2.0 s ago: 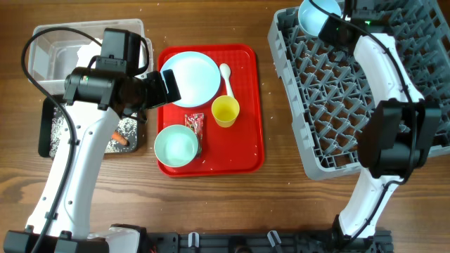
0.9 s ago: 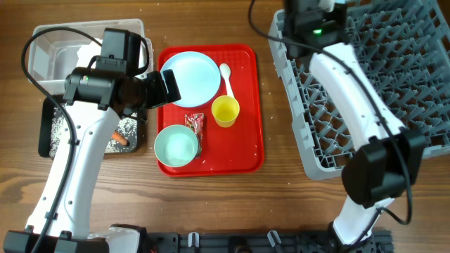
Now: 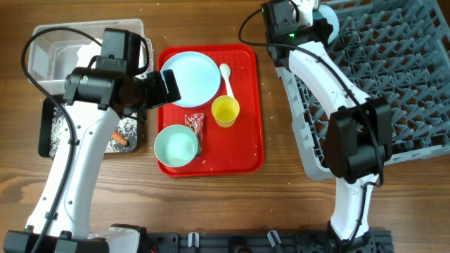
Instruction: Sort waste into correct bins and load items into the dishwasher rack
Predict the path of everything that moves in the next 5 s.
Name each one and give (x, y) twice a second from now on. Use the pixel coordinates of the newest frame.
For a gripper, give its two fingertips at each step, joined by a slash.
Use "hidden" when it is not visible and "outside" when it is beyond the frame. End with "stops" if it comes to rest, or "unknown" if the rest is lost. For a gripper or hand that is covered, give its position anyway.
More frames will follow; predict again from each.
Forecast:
light blue bowl: (324, 24) (310, 43) hidden hidden (304, 62) hidden hidden (325, 32) (319, 41) stops
grey dishwasher rack: (371, 79) (371, 79) (371, 79) (371, 79) (371, 79) (374, 81) (380, 86) stops
robot's right gripper: (331, 28)/(332, 28) (299, 39)/(319, 32) (269, 52)/(299, 45) (256, 51)/(279, 45) (259, 47)/(279, 41) (267, 39)/(287, 34) (271, 32)/(304, 26) (259, 107)/(283, 105) (266, 109)/(292, 107) (247, 106)/(269, 103) (230, 95)/(253, 92)

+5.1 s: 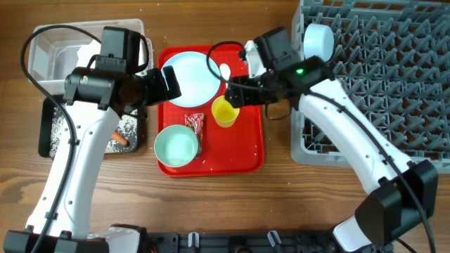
mint green bowl: (176, 145) (176, 145) (176, 145) (176, 145) (228, 117) (292, 82) (356, 46) (359, 52) (344, 68) (332, 78) (319, 89)
robot's left gripper: (141, 98)/(177, 86) (80, 119)/(110, 91) (52, 135)/(77, 100) stops
robot's right gripper: (225, 98)/(247, 95) (189, 128)/(211, 123) (190, 142)/(204, 141) (196, 144)/(199, 144) (199, 146)/(199, 146) (242, 107)/(242, 107) (378, 63)/(379, 63) (366, 46)/(366, 46) (342, 60)/(342, 60) (329, 68)/(346, 46) (299, 50)/(320, 33)

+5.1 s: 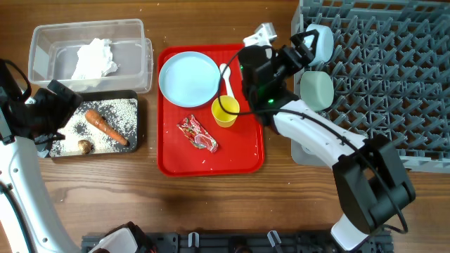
yellow cup: (225, 111) hidden hidden hidden (225, 111) (225, 111) (223, 112) (215, 116) (208, 121) (213, 119) (223, 113)
red candy wrapper: (198, 134) (198, 134) (198, 134) (198, 134) (198, 134) (198, 134) (197, 135) (193, 136) (189, 138) stops
robot's left gripper: (52, 135)/(77, 99) (52, 135)/(77, 99) (52, 135)/(77, 99) (52, 135)/(77, 99) (50, 127)/(74, 92) (102, 102)/(122, 77) (184, 120)/(211, 114) (184, 127)/(209, 120) (195, 124)/(203, 122) (198, 120)/(199, 120) (216, 112)/(216, 112)
robot's right gripper: (292, 48)/(314, 32) (231, 53)/(266, 44) (197, 89)/(237, 71) (190, 138)/(222, 120) (290, 95)/(328, 95) (299, 102)/(337, 102) (299, 107)/(339, 107) (299, 108)/(339, 107) (299, 108)/(339, 107) (299, 108)/(339, 107) (293, 110)/(331, 108)

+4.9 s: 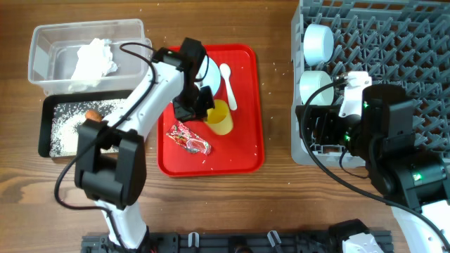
yellow cup: (219, 117) (230, 102) (238, 87) (228, 73) (236, 78) (250, 84) (278, 89) (305, 94) (327, 118) (322, 134) (318, 138)
robot's left gripper: (206, 120)/(206, 120) (226, 93)/(226, 93) (239, 87)/(239, 87) (218, 70)/(218, 70) (227, 76)/(227, 76) (235, 79)/(235, 79) (235, 79)/(234, 80) (211, 83)/(223, 83) (214, 95)/(229, 96) (209, 93)/(224, 94) (202, 106)/(217, 106)
robot's right gripper: (297, 109)/(336, 107) (286, 110)/(322, 105) (248, 100)/(266, 78) (243, 99)/(253, 72) (242, 97)/(247, 72) (243, 95)/(246, 76) (244, 95)/(248, 76) (299, 93)/(317, 92) (329, 121)/(354, 127) (316, 127)/(346, 134) (308, 101)/(343, 108)

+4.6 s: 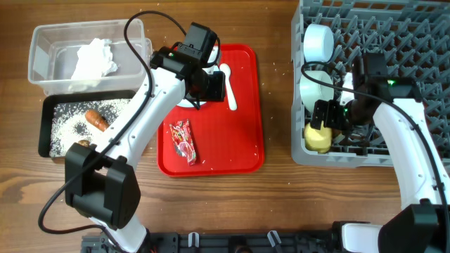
red candy wrapper: (183, 142) (182, 143) (182, 143) (171, 120) (157, 91) (130, 67) (123, 62) stops
light blue plate: (190, 79) (190, 79) (190, 79) (190, 79) (190, 79) (190, 79) (190, 79) (190, 79) (190, 79) (192, 76) (196, 68)
robot's left gripper: (209, 93)/(224, 94) (188, 114)/(204, 112) (176, 137)/(199, 131) (187, 138)/(188, 138) (169, 98)/(169, 98) (107, 43)/(115, 39) (81, 64)/(113, 46) (73, 98)/(108, 75) stops
robot's right gripper: (312, 124)/(347, 132) (299, 99)/(334, 103) (280, 103)/(314, 102) (280, 104)/(315, 104) (281, 104)/(316, 104) (281, 103)/(315, 102) (280, 99)/(315, 98) (238, 61)/(265, 54) (210, 81)/(226, 85) (212, 89)/(218, 91) (217, 91)/(217, 91)

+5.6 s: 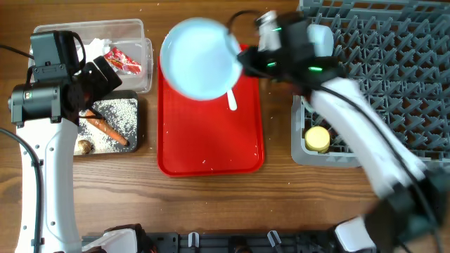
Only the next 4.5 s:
light blue plate: (201, 59) (323, 25) (373, 32) (369, 50) (364, 68) (363, 75) stops
robot's right gripper: (244, 55)/(244, 55) (368, 33)/(369, 33) (397, 35)/(397, 35) (372, 54)/(394, 45) (293, 45)/(333, 45) (213, 85)/(245, 80) (211, 74)/(244, 63) (206, 75)/(229, 70) (218, 69)/(236, 70) (220, 70)/(230, 72)

